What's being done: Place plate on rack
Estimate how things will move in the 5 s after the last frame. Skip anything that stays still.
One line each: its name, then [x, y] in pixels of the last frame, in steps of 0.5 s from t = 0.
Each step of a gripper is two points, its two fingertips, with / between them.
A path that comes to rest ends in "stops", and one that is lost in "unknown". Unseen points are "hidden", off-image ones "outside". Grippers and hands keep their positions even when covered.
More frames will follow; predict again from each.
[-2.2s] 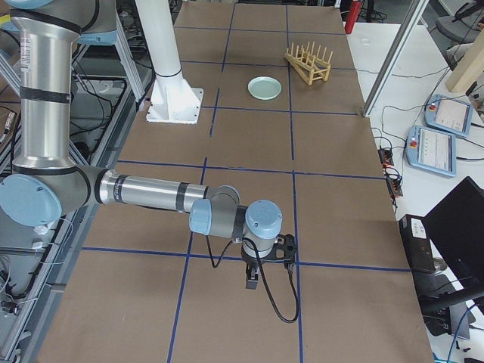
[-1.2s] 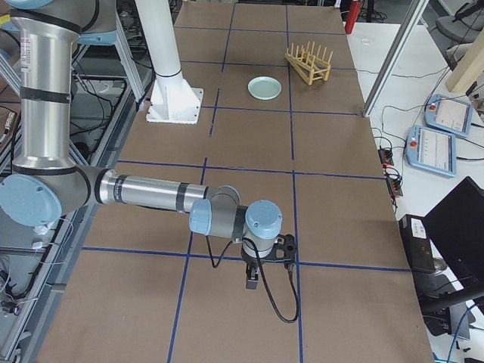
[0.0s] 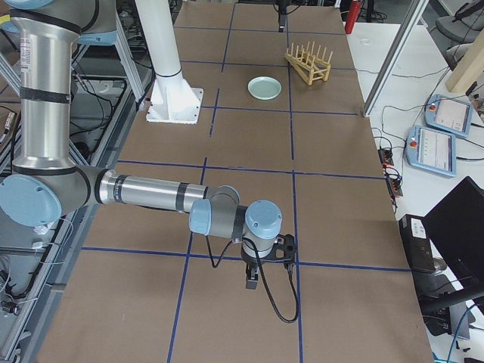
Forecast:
robot's left gripper: [279, 27]/[279, 35] [267, 52]/[269, 61] [263, 74]/[265, 85] [263, 85]/[266, 95] [266, 87]/[269, 98] [267, 91]/[270, 101] [267, 95]/[269, 101] [267, 96]/[268, 102] [266, 97]/[268, 103] [266, 99]/[267, 101] [266, 97]/[266, 97]

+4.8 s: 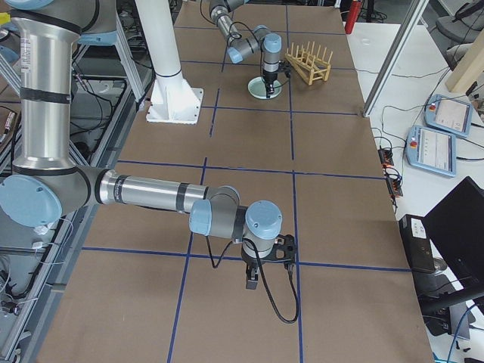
pale green plate: [265, 88] [267, 70] [270, 52] [273, 36] [275, 26] [276, 16] [277, 15] [276, 17] [290, 17] [312, 17] [327, 18]
robot's left gripper: [266, 100]/[267, 100] [265, 87]/[265, 88] [266, 66]/[266, 66] [281, 35]/[282, 35] [284, 16]/[284, 16] [279, 13]/[279, 13] [275, 11]/[276, 11] [273, 7]/[273, 7] [288, 2]/[288, 2] [314, 3]/[314, 3] [324, 8]/[324, 7]

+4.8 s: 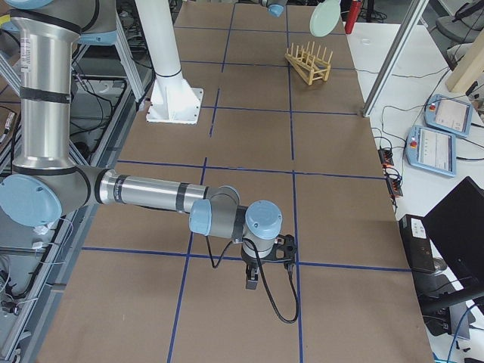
pale green plate: [325, 17] [329, 20] [329, 25] [327, 31] [325, 37] [323, 41] [321, 45] [320, 48] [320, 50] stops
robot's left gripper: [322, 6]/[322, 6] [327, 10]/[327, 9] [326, 16]/[326, 16] [324, 21]/[325, 21] [322, 28]/[322, 28] [320, 33]/[321, 33] [318, 37]/[319, 37] [318, 39]/[318, 39] [318, 41]/[319, 36] [317, 39]/[320, 30] [318, 38]/[320, 32]

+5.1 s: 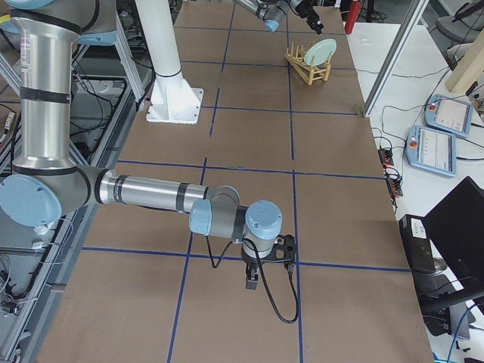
robot's left gripper: [319, 37]/[320, 33] [314, 28]/[314, 31] [302, 19]/[300, 25] [295, 13]/[290, 21] [285, 9]/[280, 16] [276, 6]/[275, 13] [269, 6]/[268, 11] outside/[270, 5] outside/[271, 1] stops

